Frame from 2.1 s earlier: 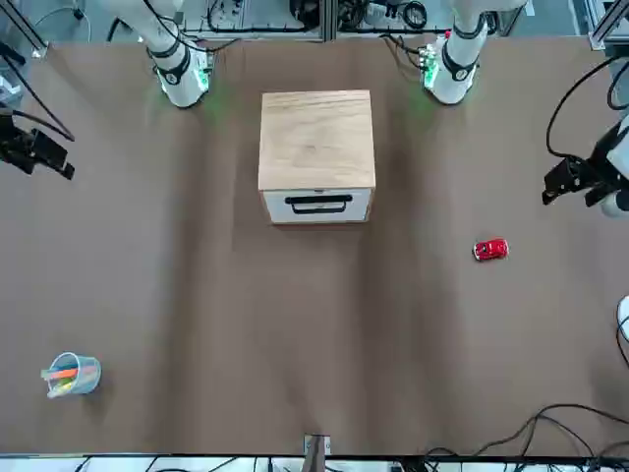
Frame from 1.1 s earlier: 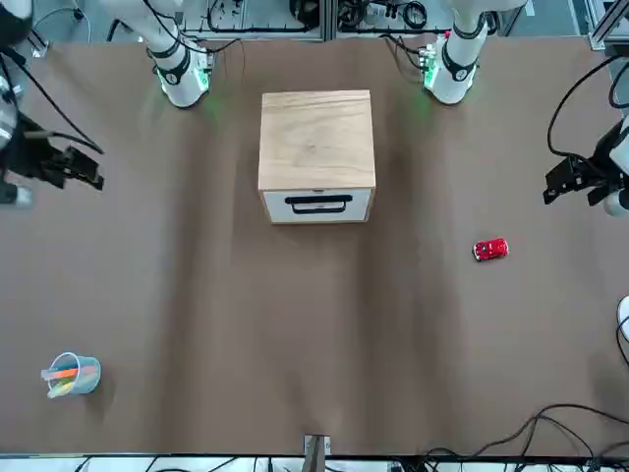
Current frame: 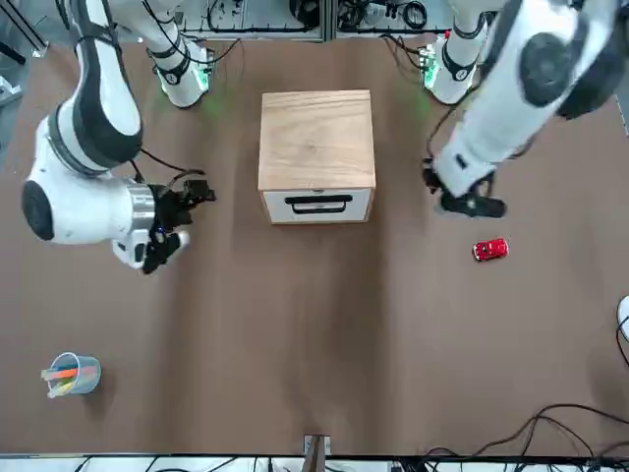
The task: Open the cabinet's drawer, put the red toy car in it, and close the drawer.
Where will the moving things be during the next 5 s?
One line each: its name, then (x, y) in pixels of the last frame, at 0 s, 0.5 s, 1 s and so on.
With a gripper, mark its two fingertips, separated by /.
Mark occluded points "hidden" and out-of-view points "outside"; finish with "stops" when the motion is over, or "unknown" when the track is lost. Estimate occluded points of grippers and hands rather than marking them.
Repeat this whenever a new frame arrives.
left gripper: (214, 194)/(208, 200) (246, 201)/(232, 231) (271, 209)/(265, 243) (288, 212)/(283, 244) (295, 209)/(292, 238) (302, 205)/(298, 232) (304, 202)/(300, 226) (304, 201)/(301, 221) (303, 198)/(301, 214) (303, 198)/(301, 210) (304, 201)/(302, 208)
right gripper: (426, 177)/(431, 192) (374, 175)/(382, 189) (351, 179)/(360, 189) (345, 178)/(354, 188) stops

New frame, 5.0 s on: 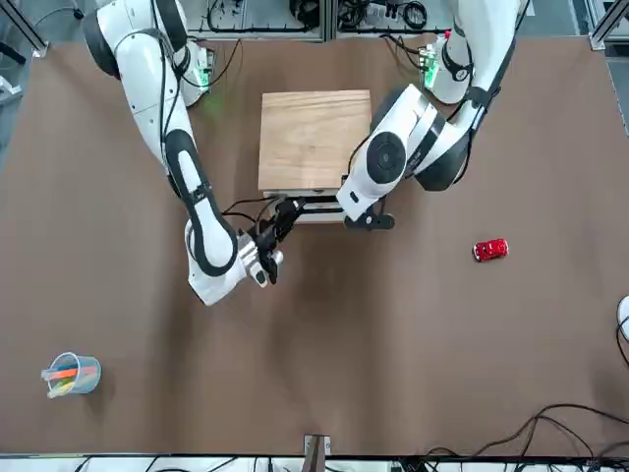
white-fronted wooden drawer with black handle: (316, 167) (316, 168) (316, 171) (316, 180) (316, 189) (316, 198) (316, 204) (316, 207) stops
left gripper: (304, 201)/(302, 208) (303, 204)/(302, 210) (303, 209)/(302, 214) (303, 222)/(302, 227) (304, 233)/(303, 238) (304, 241)/(303, 247) (304, 248)/(303, 254) (304, 251)/(302, 262) (304, 253)/(300, 269) (301, 258)/(293, 280) (265, 268)/(253, 291)

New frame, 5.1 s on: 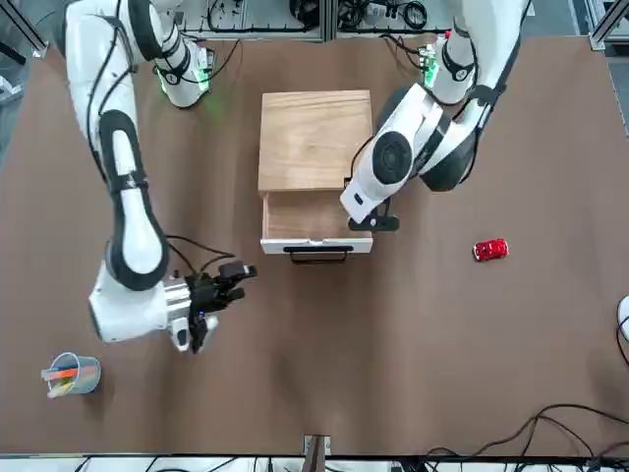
red toy car: (490, 250) hidden (490, 250) (490, 250) (490, 250) (490, 251) (488, 253) (487, 255) (460, 254) (411, 238) (364, 210)
left gripper: (255, 270)/(244, 293) (210, 270)/(203, 280) (157, 270)/(154, 277) (102, 259)/(101, 268) (87, 250)/(86, 259) (95, 241)/(92, 251) (100, 227)/(97, 237) (105, 214)/(102, 224) (117, 207)/(114, 217) (138, 203)/(136, 212) (150, 202)/(148, 210)
right gripper: (347, 180)/(356, 190) (407, 219)/(412, 230) (468, 248)/(475, 262) (497, 240)/(500, 271) (497, 231)/(496, 271) (493, 235)/(493, 271) (491, 239)/(492, 271) (488, 243)/(490, 271) (461, 243)/(462, 270) (412, 225)/(411, 253) (367, 198)/(364, 225)

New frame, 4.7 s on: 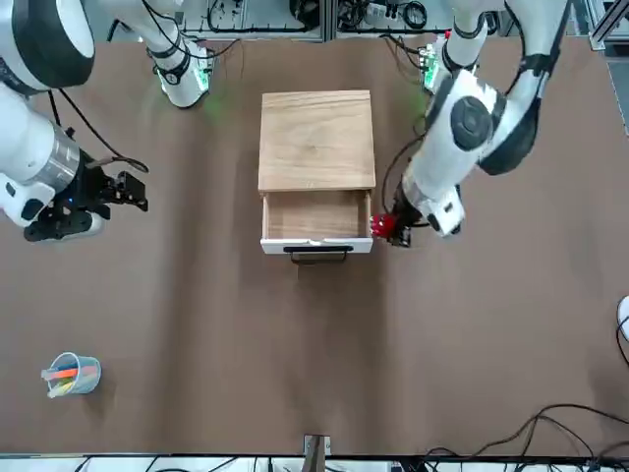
red toy car: (390, 227) (347, 199) (334, 201) (332, 211) (330, 213) (328, 215) (327, 217) stops
left gripper: (147, 202)/(145, 210) (151, 202)/(149, 210) (155, 203)/(153, 211) (163, 199)/(161, 206) (177, 201)/(175, 209) (190, 204)/(189, 212) (201, 211)/(200, 218) (209, 220)/(208, 227) (226, 236)/(225, 243) (243, 254)/(242, 262) (261, 258)/(260, 266)
right gripper: (391, 214)/(389, 242) (351, 188)/(347, 213) (338, 190)/(333, 215) (336, 201)/(332, 227) (334, 202)/(330, 229) (333, 204)/(328, 230) (338, 203)/(333, 231) (348, 201)/(344, 231) (373, 213)/(369, 238) (423, 226)/(424, 240) (467, 216)/(471, 227)

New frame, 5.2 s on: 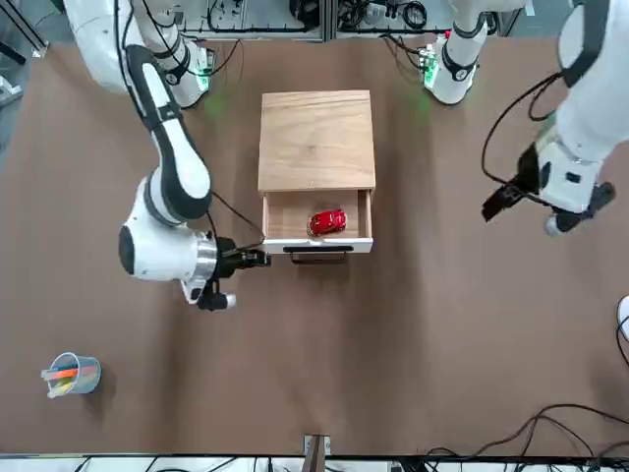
red toy car: (327, 222) (327, 222) (327, 222) (327, 221) (327, 218) (326, 209) (326, 204) (326, 200) (326, 197) hidden hidden
white-fronted wooden drawer with black handle: (316, 209) (316, 209) (316, 209) (316, 208) (316, 206) (316, 197) (316, 192) (316, 188) (316, 185) (316, 176) (316, 165)
left gripper: (270, 257)/(270, 265) (275, 253)/(275, 260) (279, 248)/(279, 255) (279, 244)/(279, 250) (278, 240)/(278, 247) (277, 229)/(278, 236) (277, 223)/(278, 230) (276, 219)/(278, 226) (276, 217)/(278, 224) (275, 208)/(278, 214) (274, 197)/(277, 204)
right gripper: (484, 209)/(486, 220) (521, 181)/(523, 192) (537, 175)/(540, 186) (537, 173)/(540, 184) (534, 172)/(537, 183) (531, 175)/(533, 186) (534, 177)/(536, 188) (537, 179)/(539, 190) stops

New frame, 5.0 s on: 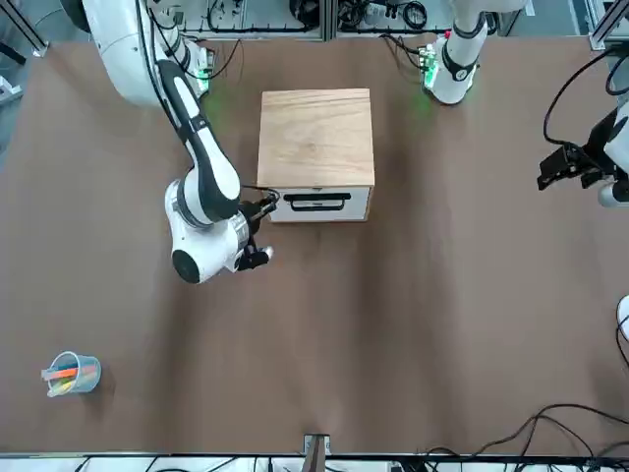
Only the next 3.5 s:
left gripper: (274, 197)/(277, 204) (261, 223)/(262, 230) (238, 265)/(238, 272) (173, 293)/(172, 302) (103, 296)/(101, 306) (88, 262)/(86, 272) (74, 228)/(70, 238) (62, 201)/(58, 211)

